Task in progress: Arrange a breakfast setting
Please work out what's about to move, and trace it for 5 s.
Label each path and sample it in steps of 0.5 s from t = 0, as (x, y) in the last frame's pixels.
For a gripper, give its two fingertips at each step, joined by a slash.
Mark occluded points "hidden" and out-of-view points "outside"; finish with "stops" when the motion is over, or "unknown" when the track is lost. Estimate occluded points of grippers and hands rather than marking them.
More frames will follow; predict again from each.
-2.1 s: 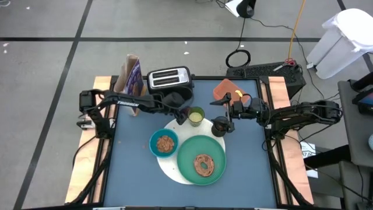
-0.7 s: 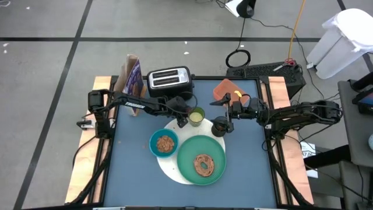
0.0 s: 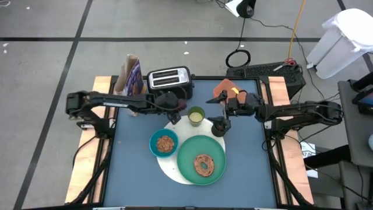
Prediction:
dark red apple: (181, 105) (179, 112) (180, 114) (181, 115) (182, 115) (182, 116) (182, 116) (184, 117) (180, 104) (177, 112) (176, 118)
robot's left gripper: (175, 104)/(180, 111) (175, 109)/(179, 117) (176, 114)/(180, 122) (177, 114)/(181, 122) (179, 113)/(183, 122) (179, 113)/(183, 122) (179, 113)/(183, 122) (170, 111)/(175, 125) (150, 107)/(154, 121) stops
robot's right gripper: (207, 117)/(206, 102) (196, 113)/(194, 97) (186, 119)/(183, 104) (186, 120)/(182, 104) (186, 122)/(181, 108) (185, 120)/(182, 110) (185, 120)/(182, 110) (185, 120)/(183, 111) (181, 108)/(180, 98) (171, 116)/(171, 108) (175, 122)/(175, 114)

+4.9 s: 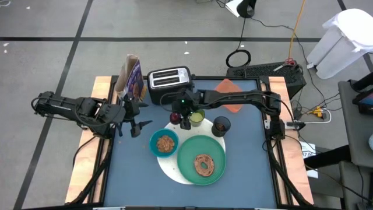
robot's right gripper: (175, 122)/(174, 113) (177, 125)/(177, 117) (178, 128)/(176, 120) (174, 125)/(173, 116) (177, 128)/(175, 121) (177, 129)/(175, 121) (177, 129)/(174, 120) (177, 129)/(174, 120) (177, 130)/(174, 120) stops

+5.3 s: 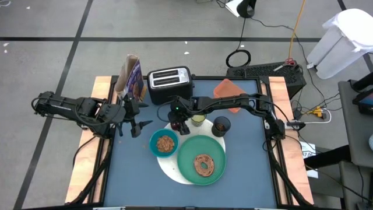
robot's right gripper: (173, 129)/(170, 118) (171, 128)/(169, 118) (169, 127)/(166, 116) (180, 118)/(178, 106) (208, 129)/(207, 117) (227, 137)/(227, 125) (220, 139)/(219, 127) (217, 138)/(217, 130) (216, 136)/(216, 133) (216, 133)/(216, 132) (217, 131)/(217, 131)

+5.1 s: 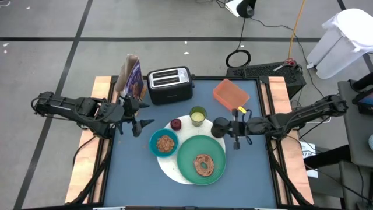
metal spoon: (219, 127) (222, 121) (226, 114) (220, 118) (214, 121) (210, 124) (209, 126) (208, 127) (207, 127) (207, 127) (197, 128)
robot's left gripper: (150, 106)/(155, 120) (150, 106)/(155, 120) (160, 107)/(165, 118) (187, 112)/(192, 115) (200, 122)/(204, 121) (204, 122)/(207, 121) (205, 119)/(207, 119) (206, 119)/(206, 119) (206, 119)/(206, 118) (206, 119)/(206, 119) (200, 117)/(201, 117)
robot's right gripper: (218, 130)/(218, 130) (223, 122)/(223, 121) (226, 115)/(227, 115) (217, 125)/(217, 125) (212, 130)/(212, 130) (211, 135)/(211, 135) (211, 138)/(211, 138) stops

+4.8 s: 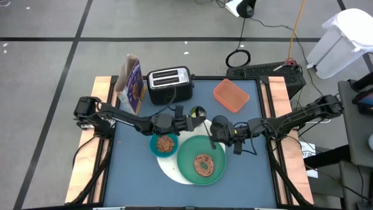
metal spoon: (206, 128) (182, 130) (146, 143) (139, 143) (138, 139) (146, 145) stops
robot's left gripper: (206, 118)/(206, 118) (185, 119)/(186, 119) (150, 134)/(151, 134) (142, 135)/(143, 135) (140, 131)/(141, 132) (148, 137)/(148, 138) (148, 137)/(149, 137) (148, 137)/(149, 137) (146, 137)/(148, 137) (146, 138)/(149, 138) (145, 140)/(148, 140)
robot's right gripper: (210, 139)/(210, 137) (210, 139)/(210, 136) (210, 139)/(210, 136) (210, 139)/(210, 135) (210, 139)/(210, 135) (210, 138)/(210, 133) (209, 133)/(210, 129) stops

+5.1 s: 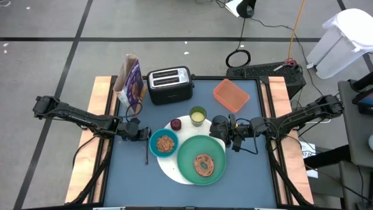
robot's left gripper: (145, 140)/(148, 140) (144, 142)/(147, 141) (146, 144)/(148, 144) (149, 145)/(150, 145) (153, 125)/(153, 128) (150, 114)/(151, 118) (143, 113)/(143, 117) (140, 112)/(141, 116) (144, 114)/(144, 119) stops
robot's right gripper: (209, 133)/(210, 129) (209, 133)/(210, 129) (209, 132)/(210, 127) (212, 124)/(214, 119) (223, 118)/(224, 116) (234, 114)/(234, 114) (237, 115)/(237, 115) stops

